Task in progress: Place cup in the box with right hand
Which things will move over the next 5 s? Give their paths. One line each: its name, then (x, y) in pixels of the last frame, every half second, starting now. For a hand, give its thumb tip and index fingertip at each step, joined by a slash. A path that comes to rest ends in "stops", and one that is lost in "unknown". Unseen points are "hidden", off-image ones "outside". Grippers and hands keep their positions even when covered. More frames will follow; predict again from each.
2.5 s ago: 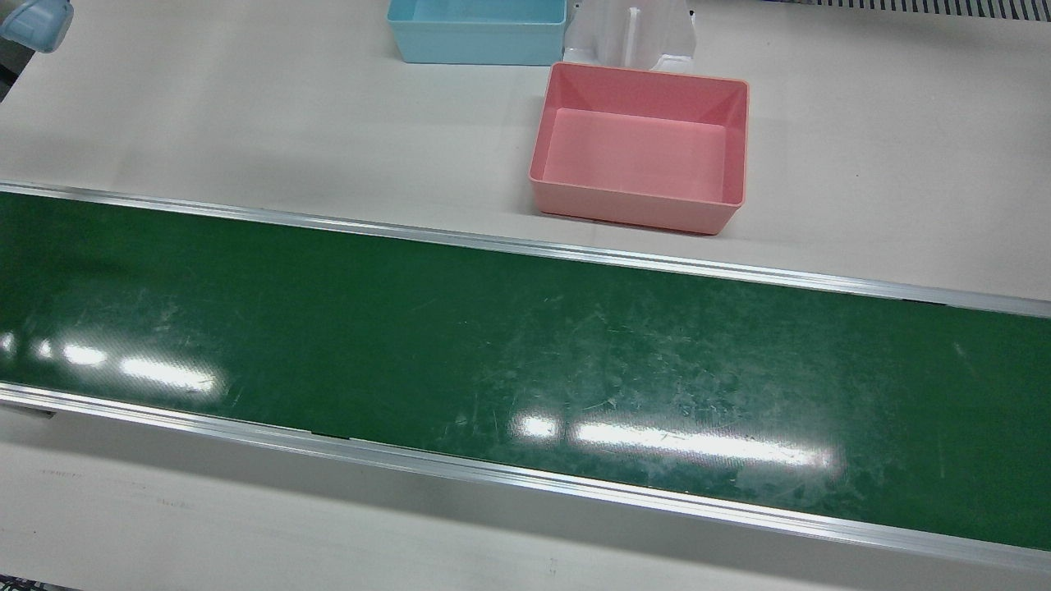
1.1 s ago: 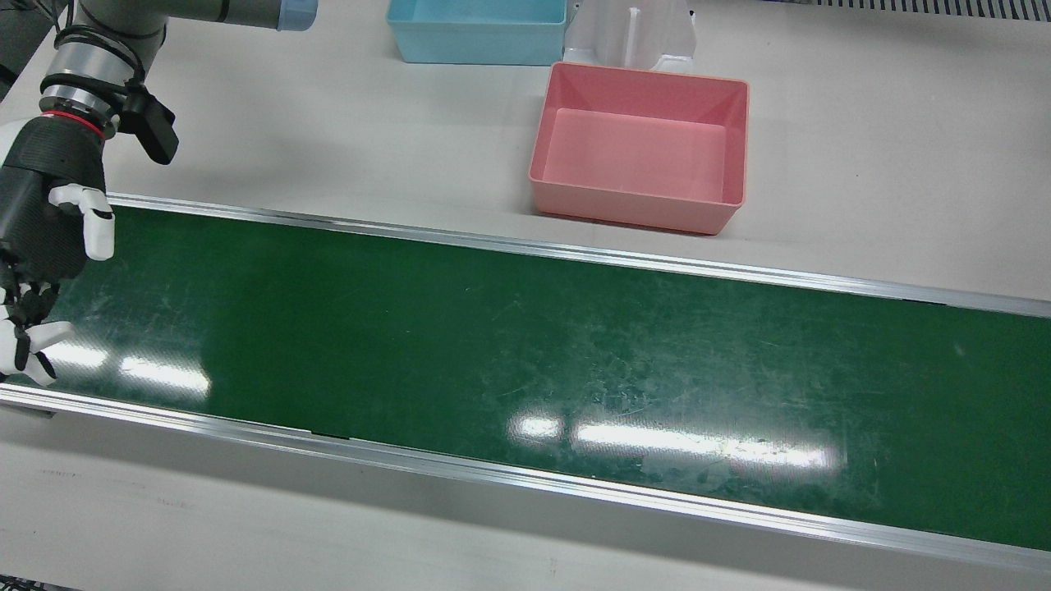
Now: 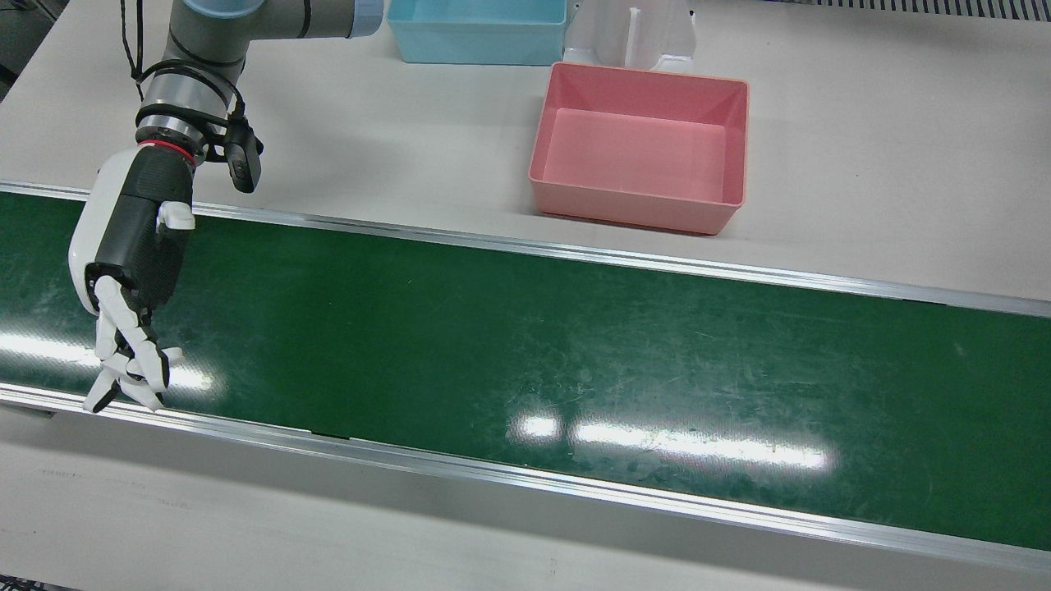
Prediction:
light blue plastic cup: hidden hidden hidden hidden hidden hidden (1044, 468) (1031, 458) (1014, 451) (994, 444) (958, 437)
five-fingered robot hand: (181, 225)/(163, 387) (214, 223)/(164, 394) (248, 220)/(166, 400) (259, 228)/(171, 404) (268, 238)/(178, 408) (268, 216)/(175, 395) (251, 187)/(151, 377) (197, 227)/(99, 386) (187, 207)/(84, 368) (183, 192)/(79, 352) (223, 207)/(135, 354)

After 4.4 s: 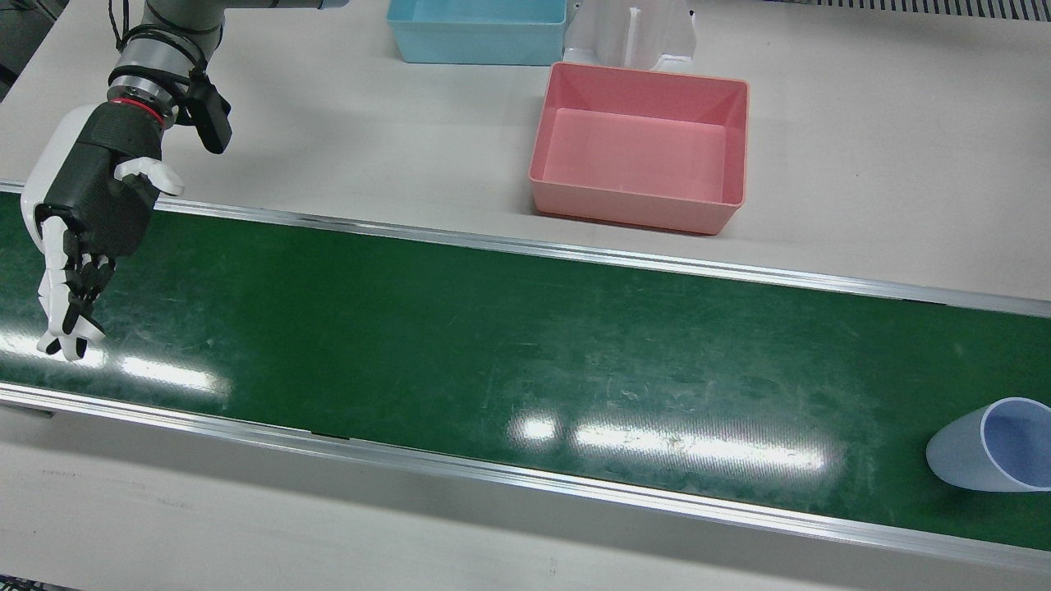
light blue plastic cup: (998, 445) (963, 438) (924, 433) (886, 428) (847, 422) (810, 416) (773, 411) (736, 406) (696, 398) (658, 392) (620, 387)
five-fingered robot hand: (177, 190)/(71, 353) (219, 202)/(130, 350) (249, 236)/(164, 377) (279, 269)/(198, 405) (290, 237)/(195, 420) (298, 234)/(204, 421) (307, 244)/(219, 421) (317, 252)/(233, 422) (327, 258)/(246, 427) (333, 261)/(255, 430) (333, 262)/(258, 429)

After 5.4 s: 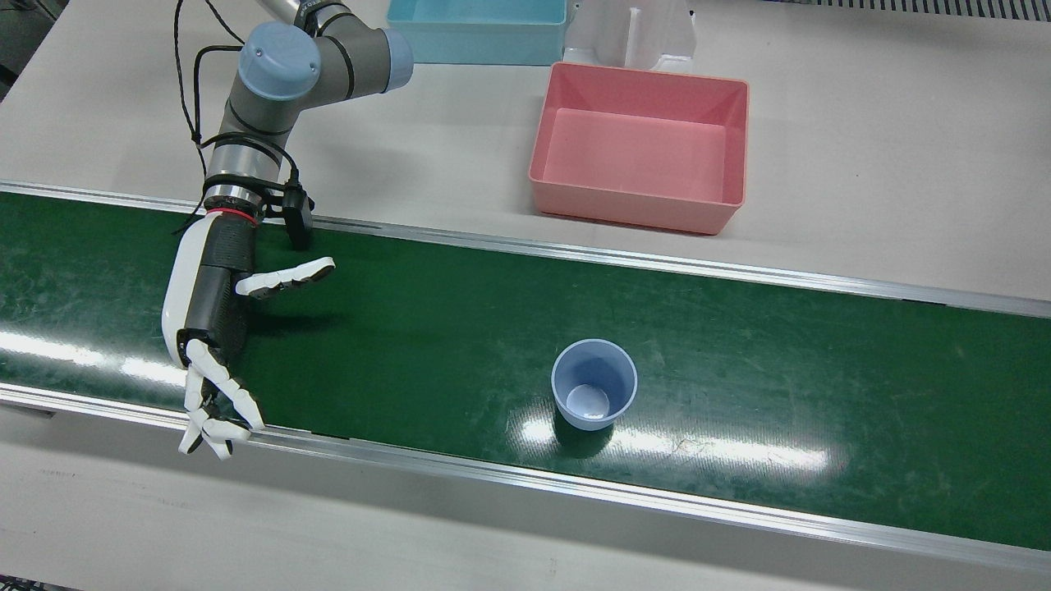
light blue plastic cup: (593, 382) (552, 378) (515, 373) (479, 367) (444, 362) (410, 358) (377, 354) (344, 349) (312, 345) (292, 341) (280, 338)
five-fingered robot hand: (333, 263)/(259, 428) (331, 267)/(258, 431) (331, 268)/(259, 432) (333, 268)/(260, 432) (334, 268)/(262, 431) (336, 268)/(265, 430) (339, 268)/(268, 430) (342, 268)/(272, 430) (345, 268)/(276, 430) (339, 287)/(276, 430) (327, 321)/(273, 429)

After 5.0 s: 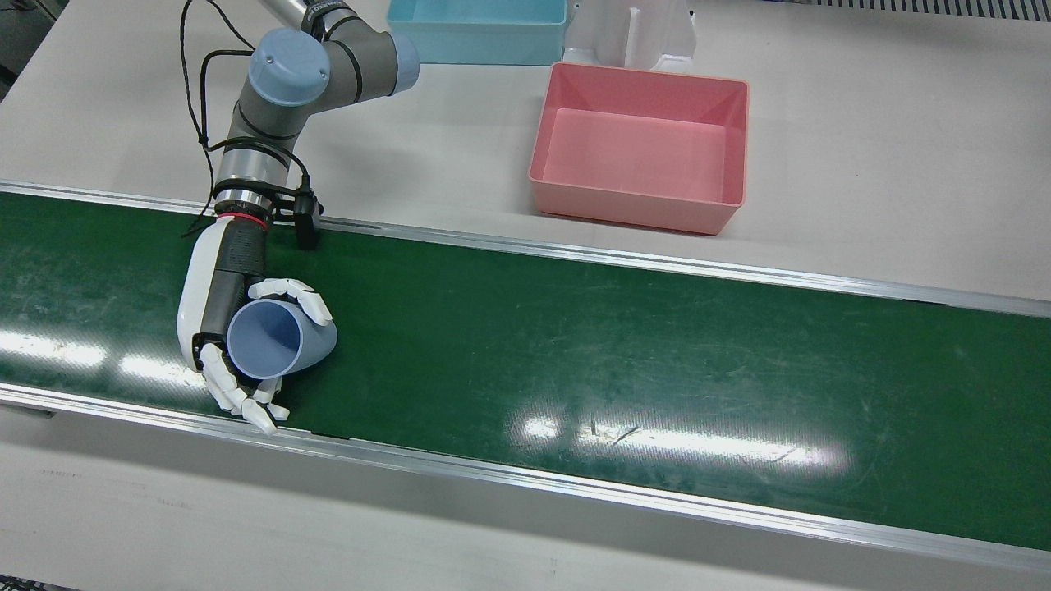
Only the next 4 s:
light blue plastic cup: (279, 338) (399, 248) (519, 157) (638, 67) (654, 106) (667, 150) (677, 178) (683, 185) (689, 191)
five-fingered robot hand: (327, 322)/(273, 428) (428, 222)/(416, 325) (529, 122)/(559, 222) (631, 23)/(702, 118) (640, 13)/(715, 107) (647, 6)/(725, 99) (580, 56)/(639, 151) (405, 192)/(409, 293) (229, 329)/(179, 436)

